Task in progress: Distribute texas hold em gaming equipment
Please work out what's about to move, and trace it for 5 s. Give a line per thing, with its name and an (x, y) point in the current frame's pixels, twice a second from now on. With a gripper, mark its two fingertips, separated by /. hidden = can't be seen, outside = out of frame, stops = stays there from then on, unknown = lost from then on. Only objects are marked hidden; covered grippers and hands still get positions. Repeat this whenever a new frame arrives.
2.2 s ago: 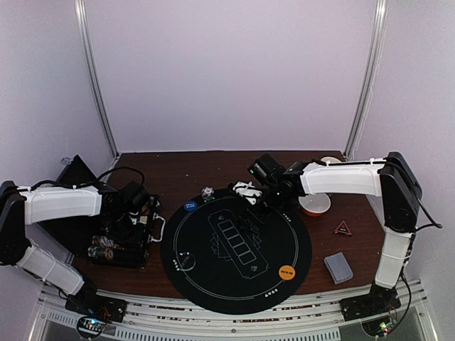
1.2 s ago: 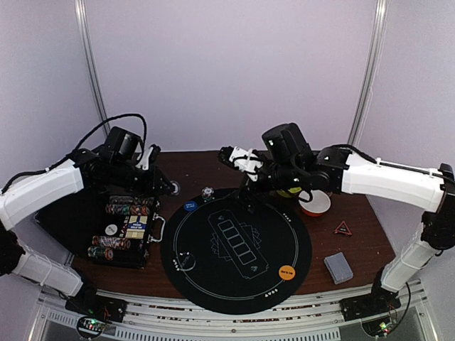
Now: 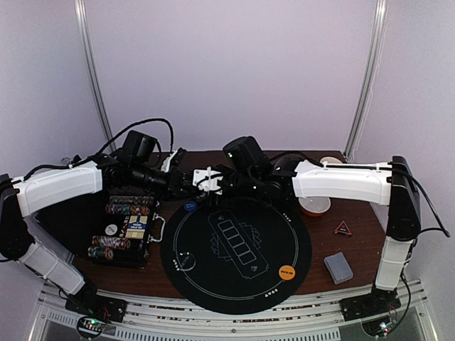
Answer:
robot's left gripper: (197, 195)/(200, 193) (196, 197)/(201, 194) (177, 191)/(198, 186) (160, 191)/(184, 190) (156, 190)/(181, 190) (157, 188)/(182, 188) (156, 185)/(181, 186) (158, 176)/(183, 180) (164, 174)/(187, 181) (161, 173)/(183, 182) (161, 172)/(183, 181)
robot's right gripper: (200, 202)/(202, 183) (200, 202)/(201, 188) (246, 223)/(251, 212) (290, 247)/(298, 240) (292, 249)/(301, 243) (291, 253)/(301, 248) (284, 256)/(309, 244) (294, 215)/(320, 203) (335, 262)/(364, 255) (331, 271)/(359, 263) (329, 275)/(357, 267)

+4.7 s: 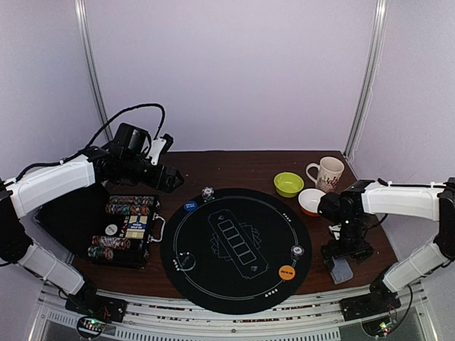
deck of blue-backed cards: (338, 268) (338, 268) (338, 268) (337, 269) (336, 269) (336, 269) (336, 269) (336, 270) (330, 252) (254, 250) (236, 252)
robot's left gripper: (161, 173)/(183, 182) (161, 172)/(183, 181) (159, 173)/(181, 181) (155, 170)/(177, 178) (154, 170)/(176, 178) (155, 170)/(177, 178) (154, 170)/(176, 178) (154, 170)/(175, 177) (154, 170)/(175, 176) (171, 201)/(185, 202) (196, 232)/(200, 228)
robot's right gripper: (330, 271)/(358, 263) (329, 277)/(356, 269) (328, 278)/(355, 269) (324, 281)/(349, 275) (323, 282)/(348, 278) (319, 272)/(344, 273) (322, 271)/(343, 273) (325, 270)/(341, 272) (320, 251)/(336, 252) (248, 249)/(262, 239) (228, 265)/(237, 251)

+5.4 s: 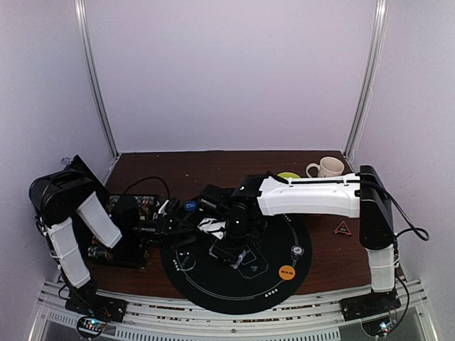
deck of blue-backed cards: (229, 254) (220, 243) (213, 232) (218, 234) (221, 236) (223, 235) (220, 231) (215, 225) (215, 219) (213, 212) (211, 210)
robot's left gripper: (195, 238)/(193, 227) (193, 236)/(191, 224) (198, 218)/(201, 211) (205, 226)/(208, 221) (201, 224)/(206, 219) (203, 228)/(209, 225) (209, 225)/(211, 221) (210, 224)/(211, 223) (211, 216)/(211, 216) (212, 203)/(212, 202) (212, 201)/(212, 200)
robot's right gripper: (223, 263)/(232, 249) (215, 253)/(224, 239) (209, 241)/(219, 227) (215, 244)/(225, 230) (217, 244)/(226, 229) (219, 244)/(228, 229) (215, 240)/(223, 226) (211, 238)/(219, 224) (214, 237)/(229, 210) (218, 232)/(228, 199) (219, 223)/(224, 201)

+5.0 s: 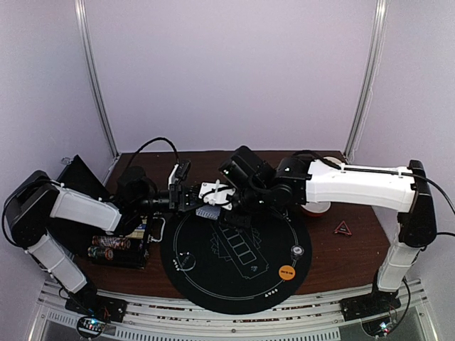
deck of blue-backed cards: (211, 210) (211, 210) (212, 211) (212, 210) (213, 210) (213, 210) (213, 209) (213, 209) (213, 208) (216, 207) (225, 203)
blue-backed playing card: hidden hidden hidden hidden hidden (210, 209) (210, 208) (210, 208) (211, 207) (209, 206) (195, 194)
robot's left gripper: (212, 201)/(212, 200) (213, 203)/(215, 200) (211, 202)/(214, 201) (207, 204)/(213, 204) (206, 203)/(211, 203) (200, 201)/(207, 202) (197, 195)/(203, 196) (199, 198)/(202, 198) (201, 199)/(203, 199) (203, 198)/(203, 198) (194, 189)/(194, 189)
robot's right gripper: (218, 223)/(224, 200) (219, 222)/(224, 203) (223, 225)/(227, 206) (222, 223)/(227, 204) (222, 222)/(227, 203) (222, 221)/(227, 203) (223, 220)/(227, 202) (223, 219)/(227, 202) (223, 219)/(228, 202) (227, 220)/(231, 204) (237, 217)/(243, 201)

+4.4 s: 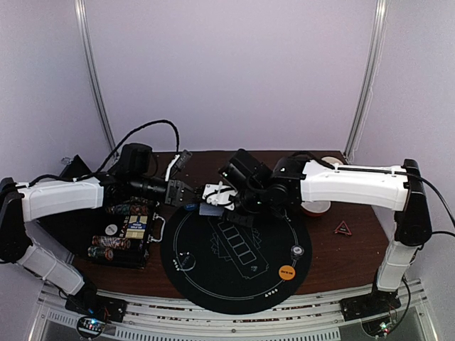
deck of blue-backed cards: (214, 208) (224, 204) (233, 200) (237, 198) (239, 198) (241, 198) (241, 198) (240, 195) (235, 191) (228, 194) (223, 197)
blue-backed playing card: (212, 207) (198, 196) (184, 185) (177, 191) (177, 192) (182, 185) (180, 187) (180, 188) (180, 188) hidden (180, 188)
robot's left gripper: (203, 198)/(203, 198) (198, 192)/(198, 192) (170, 178)/(170, 178) (163, 198)/(163, 198) (168, 187)/(168, 187) (174, 183)/(174, 183) (169, 188)/(176, 183) (161, 165)/(176, 158) (197, 182)/(208, 182) (208, 185)/(216, 187) (212, 184)/(222, 187)
robot's right gripper: (225, 219)/(230, 203) (236, 218)/(241, 203) (243, 211)/(248, 196) (245, 211)/(251, 196) (247, 210)/(253, 195) (248, 209)/(254, 194) (249, 209)/(255, 194) (249, 209)/(255, 194) (242, 204)/(248, 188) (234, 206)/(240, 191) (228, 210)/(233, 194)

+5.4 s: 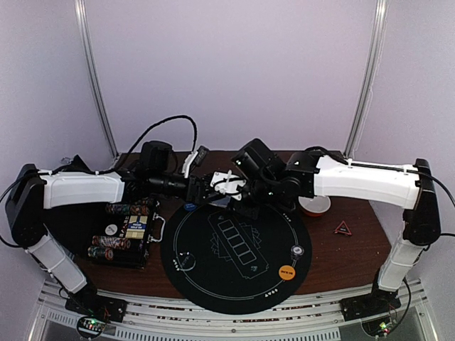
deck of blue-backed cards: (221, 199) (221, 198) (221, 198) (221, 198) (221, 198) (231, 192) (248, 182) (262, 173) (269, 171) (278, 166) (281, 165)
blue-backed playing card: hidden hidden (219, 197) (218, 197) (218, 197) (215, 199) (209, 204) (216, 232) (256, 252) (280, 232) (289, 223)
robot's left gripper: (214, 190)/(224, 194) (213, 187)/(221, 191) (206, 181)/(217, 186) (208, 182)/(212, 185) (211, 186)/(211, 187) (206, 182)/(206, 182) (189, 167)/(189, 167) (204, 227)/(204, 227) (246, 256)/(246, 256) (275, 223)/(275, 223) (282, 220)/(282, 220)
robot's right gripper: (227, 212)/(232, 196) (228, 211)/(234, 195) (228, 211)/(234, 195) (229, 211)/(234, 195) (229, 210)/(234, 195) (236, 209)/(241, 194) (248, 203)/(255, 188) (266, 183)/(275, 170) (273, 187)/(282, 174) (281, 178)/(291, 167) (283, 178)/(292, 167)

